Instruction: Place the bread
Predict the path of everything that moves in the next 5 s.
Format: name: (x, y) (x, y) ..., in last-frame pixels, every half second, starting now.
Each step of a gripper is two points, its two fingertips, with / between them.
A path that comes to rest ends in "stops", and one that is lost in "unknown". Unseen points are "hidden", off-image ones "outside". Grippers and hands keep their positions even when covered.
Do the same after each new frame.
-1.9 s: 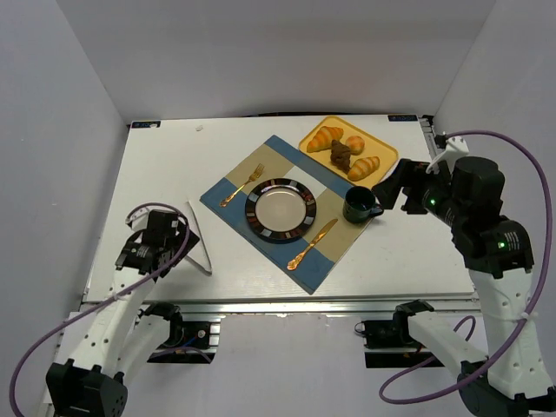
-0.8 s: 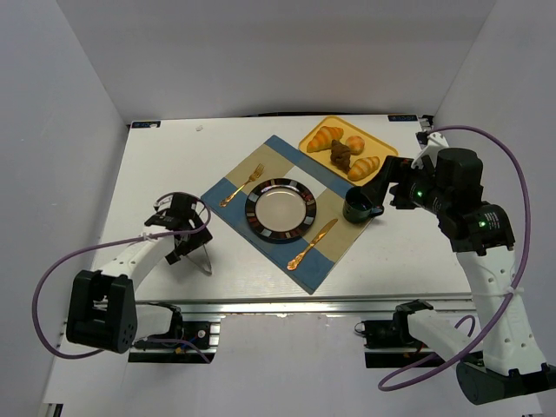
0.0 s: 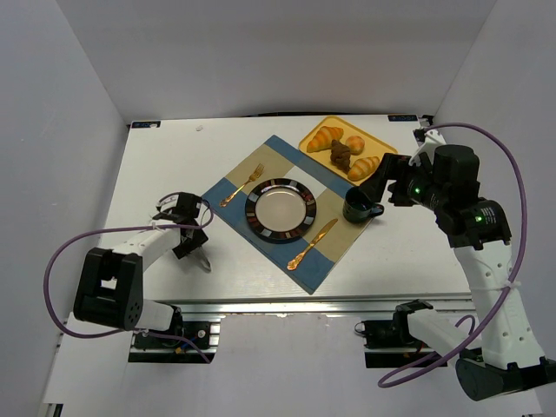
metal tongs: (188, 238) (174, 172) (257, 132) (304, 141) (306, 147) (299, 148) (296, 156) (298, 153) (297, 131) (273, 167) (247, 210)
large orange-striped croissant: (324, 138) (324, 138) (324, 138) (324, 138) (324, 138) (324, 138) (324, 138) (323, 137) (324, 111) (309, 142) (277, 182)
robot's left gripper: (186, 253)/(199, 244) (175, 187)/(189, 177) (253, 137)/(267, 137) (297, 151)/(309, 154) (295, 152)/(307, 157) (285, 153)/(296, 158) (286, 165)/(295, 169) (286, 164)/(293, 167) (289, 135)/(297, 137) (263, 173)/(272, 176) (237, 226)/(246, 227)
robot's right gripper: (361, 185)/(388, 186) (356, 178)/(382, 181) (380, 149)/(410, 159) (408, 131)/(441, 145) (402, 138)/(434, 152) (396, 143)/(428, 156) (392, 147)/(423, 161) (390, 147)/(421, 161) (388, 140)/(419, 151) (387, 135)/(419, 144) (379, 140)/(409, 148)

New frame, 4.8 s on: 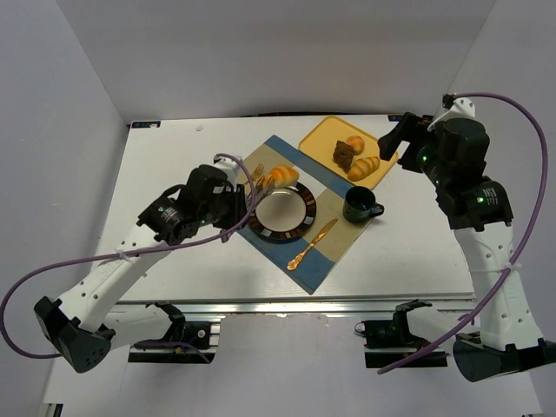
metal tongs: (248, 207) (245, 215) (243, 221) (250, 201) (267, 181) (308, 164) (331, 160) (333, 160) (331, 164) stops
large orange-striped croissant: (280, 178) (273, 191) (268, 200) (270, 204) stops
robot's left gripper: (240, 216)/(250, 218) (236, 228)/(245, 229) (233, 233)/(242, 234) (230, 230)/(244, 233) (261, 187)/(274, 189) (307, 172)/(317, 172) (319, 172)/(334, 170) (322, 172)/(337, 170) (320, 177)/(334, 175) (318, 180)/(332, 178) (322, 182)/(331, 181)
robot's right gripper: (381, 139)/(412, 148) (378, 141)/(408, 149) (376, 146)/(405, 154) (375, 146)/(404, 154) (378, 144)/(407, 154) (391, 132)/(421, 145) stops

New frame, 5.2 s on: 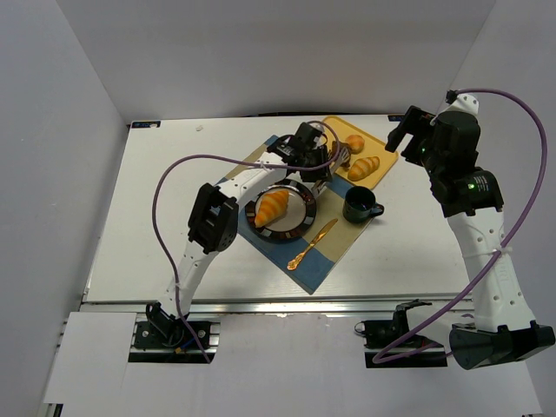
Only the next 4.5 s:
metal tongs: (329, 167) (313, 151) (282, 217) (282, 215) (286, 207) (293, 182) (245, 173) (219, 210) (203, 235) (205, 235)
dark brown pastry: (341, 155) (327, 136) (296, 203) stops
robot's left gripper: (321, 180)/(330, 179) (301, 163)/(312, 162) (269, 227)/(280, 230) (271, 221)/(284, 224) (272, 216)/(289, 219) (278, 190)/(296, 193) (232, 182)/(249, 178) (180, 242)/(193, 234) (200, 257)/(218, 241) (171, 195)/(191, 171)
robot's right gripper: (392, 134)/(423, 145) (389, 134)/(420, 144) (386, 135)/(416, 144) (384, 135)/(414, 145) (384, 135)/(414, 145) (384, 135)/(414, 144) (382, 135)/(412, 145) (380, 135)/(409, 144) (370, 146)/(398, 154) (354, 144)/(380, 151)

